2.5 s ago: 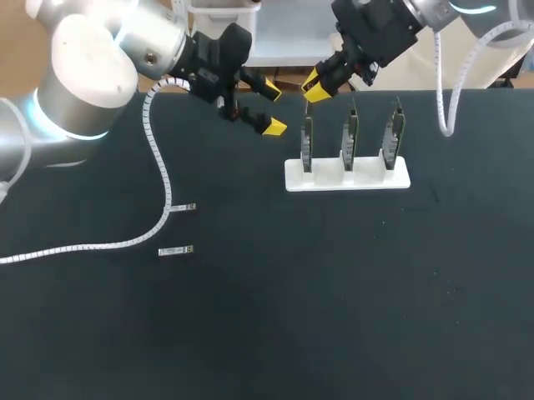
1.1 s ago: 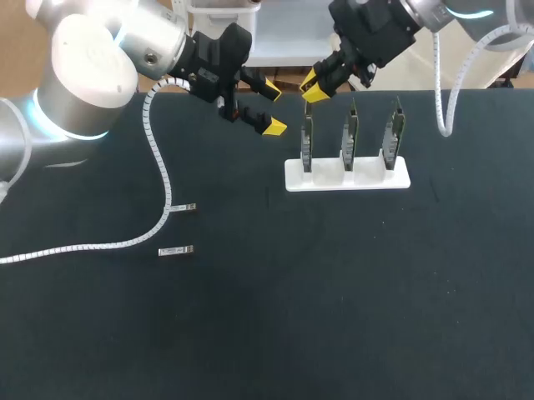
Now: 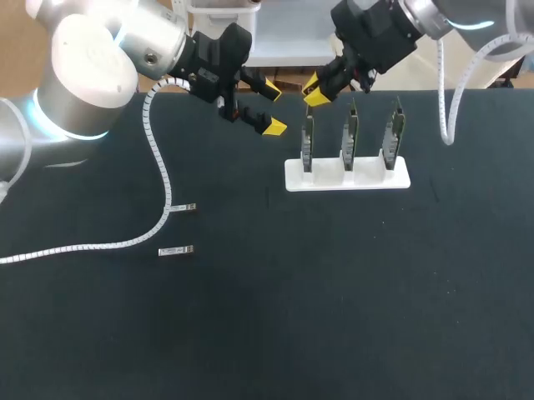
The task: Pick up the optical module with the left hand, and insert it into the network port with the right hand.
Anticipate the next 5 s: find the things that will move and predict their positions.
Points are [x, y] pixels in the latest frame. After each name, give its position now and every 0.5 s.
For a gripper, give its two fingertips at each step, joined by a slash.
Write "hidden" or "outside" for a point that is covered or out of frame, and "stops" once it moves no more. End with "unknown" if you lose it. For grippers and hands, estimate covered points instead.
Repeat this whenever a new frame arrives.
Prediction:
robot's right gripper: [308, 100]/[307, 94] [308, 104]/[306, 92] [322, 103]/[317, 75] [342, 90]/[335, 72] [330, 87]/[329, 84] [317, 95]/[317, 95] [309, 97]/[309, 97] [304, 101]/[304, 101] [303, 103]/[303, 103] [303, 104]/[303, 104] [315, 82]/[315, 82]

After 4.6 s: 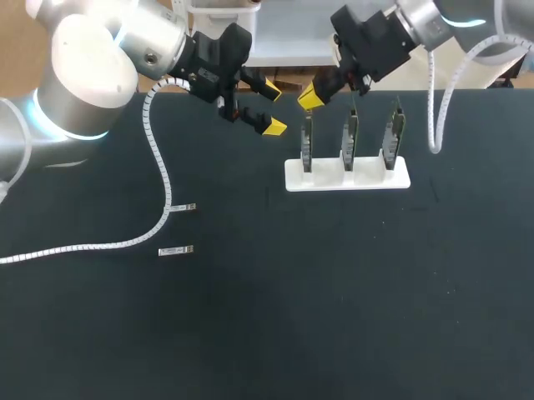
robot's left gripper: [277, 97]/[282, 129] [277, 97]/[282, 129] [277, 97]/[282, 129] [277, 97]/[282, 129] [277, 97]/[282, 129] [277, 97]/[282, 129] [277, 97]/[282, 129] [277, 97]/[282, 129] [248, 106]/[250, 142] [185, 153]/[189, 190] [175, 165]/[181, 204]
robot's right gripper: [302, 103]/[302, 103] [328, 82]/[328, 81] [374, 91]/[374, 90] [379, 98]/[379, 98] [379, 99]/[379, 99] [377, 101]/[377, 101] [375, 100]/[373, 95] [380, 111]/[370, 85] stops

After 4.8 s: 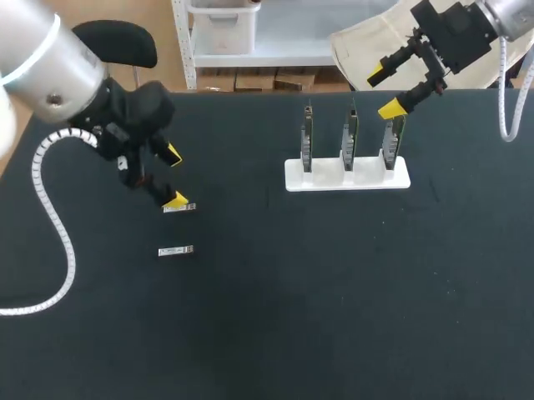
robot's left gripper: [176, 163]/[182, 202] [175, 166]/[181, 205] [159, 194]/[164, 237] [156, 202]/[159, 242] [161, 194]/[163, 232] [163, 194]/[165, 230] [168, 192]/[172, 227] [166, 199]/[170, 233] [170, 199]/[173, 234] [169, 200]/[173, 234] [166, 205]/[169, 231]

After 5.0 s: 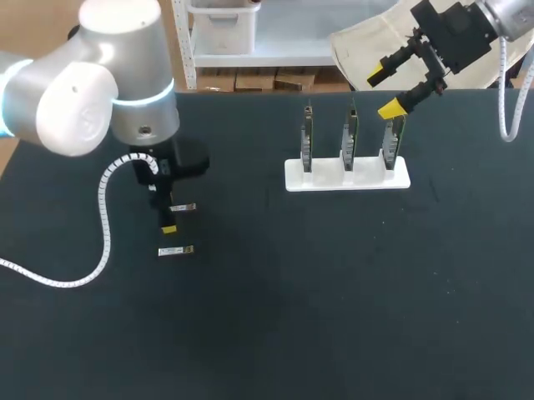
silver optical module: [179, 208] [181, 212] [186, 182] [191, 153] [185, 155] [215, 117] [256, 73] [260, 66] [278, 55] [302, 42] [330, 41]
robot's left gripper: [166, 205]/[169, 231] [167, 217]/[168, 221] [176, 201]/[177, 206] [178, 162]/[179, 168] [173, 164]/[174, 170] [196, 133]/[197, 140] [255, 74]/[256, 81] [256, 76]/[256, 82] [267, 66]/[267, 72] [300, 53]/[301, 58] [334, 53]/[334, 58]

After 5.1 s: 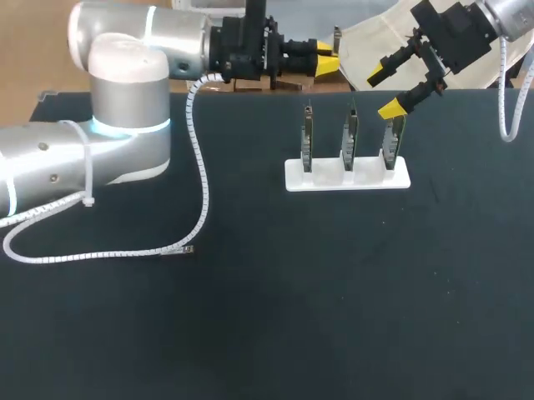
silver optical module: [336, 42] [343, 51] [349, 56] [356, 61] [360, 65] [360, 69] [360, 72] [361, 74] stops
robot's left gripper: [337, 56]/[337, 61] [343, 65]/[344, 70] [348, 69]/[349, 74] [355, 75]/[356, 80] [358, 82]/[359, 86] [358, 89]/[359, 93] [359, 88]/[360, 92] [361, 89]/[361, 93] stops
robot's right gripper: [380, 113]/[369, 84] [380, 113]/[369, 84] [380, 113]/[369, 84] [380, 113]/[369, 84] [380, 113]/[369, 84] [380, 113]/[369, 84] [380, 113]/[369, 84] [380, 113]/[369, 84] [380, 113]/[369, 84] [380, 113]/[369, 84] [394, 99]/[383, 70]

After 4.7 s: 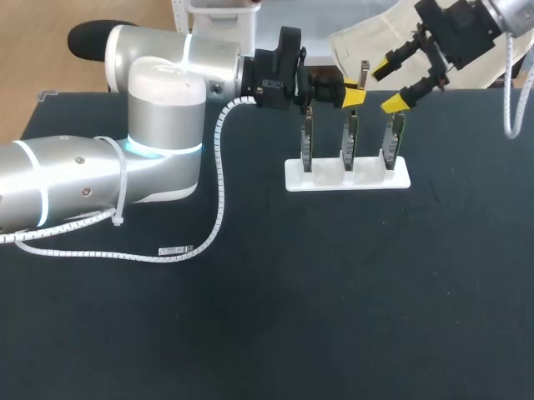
robot's right gripper: [384, 107]/[375, 77] [399, 93]/[386, 65] [385, 84]/[373, 56] [386, 86]/[375, 58] [377, 87]/[364, 58] [370, 85]/[356, 56] [365, 84]/[351, 57] [363, 82]/[352, 54] [361, 78]/[353, 56] [357, 71]/[356, 66] [357, 72]/[356, 67]

